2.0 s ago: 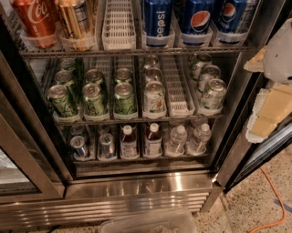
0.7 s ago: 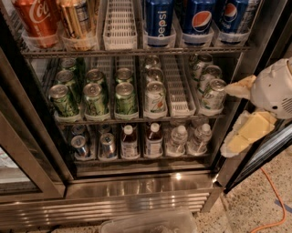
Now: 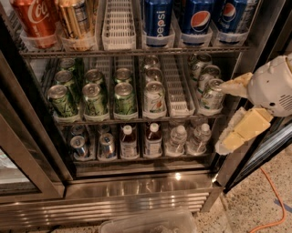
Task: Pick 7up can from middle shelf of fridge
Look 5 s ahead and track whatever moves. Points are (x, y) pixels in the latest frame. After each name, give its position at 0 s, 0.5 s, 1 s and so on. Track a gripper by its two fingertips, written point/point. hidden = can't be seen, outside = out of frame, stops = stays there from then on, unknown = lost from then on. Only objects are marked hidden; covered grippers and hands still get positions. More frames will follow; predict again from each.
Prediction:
robot gripper: (219, 151)/(220, 87) (200, 148)/(217, 94) (175, 141)/(203, 99) (166, 137)/(199, 103) (160, 133)/(193, 102) (154, 131)/(186, 100) (150, 132)/(179, 99) (149, 132)/(177, 99) (145, 132)/(173, 99) (141, 132)/(171, 98) (136, 133)/(169, 99)

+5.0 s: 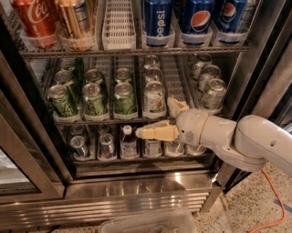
robot gripper: (136, 133)/(169, 99) (136, 131)/(170, 97) (136, 129)/(171, 95) (133, 126)/(170, 94) (130, 124)/(169, 92) (129, 123)/(169, 92) (130, 122)/(172, 93) (131, 119)/(171, 92) (132, 116)/(171, 91) (134, 114)/(171, 91) (135, 111)/(172, 90)

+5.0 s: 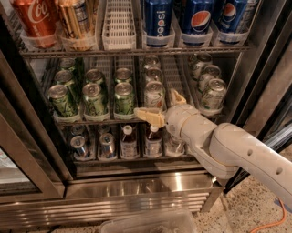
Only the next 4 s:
white 7up can: (154, 97) (154, 97) (154, 97) (153, 97) (151, 93) (149, 88) (147, 87) stops
white 7up can: (151, 70) (151, 70) (151, 70) (151, 70) (151, 70) (151, 71) (151, 72) (153, 77) (154, 83)
robot gripper: (135, 111)/(172, 90) (136, 109)/(170, 90) (142, 102)/(164, 91) (142, 101)/(163, 90) (140, 98)/(162, 86) (138, 94)/(160, 81) (136, 94)/(158, 80) (134, 96)/(158, 79) (133, 98)/(158, 79)

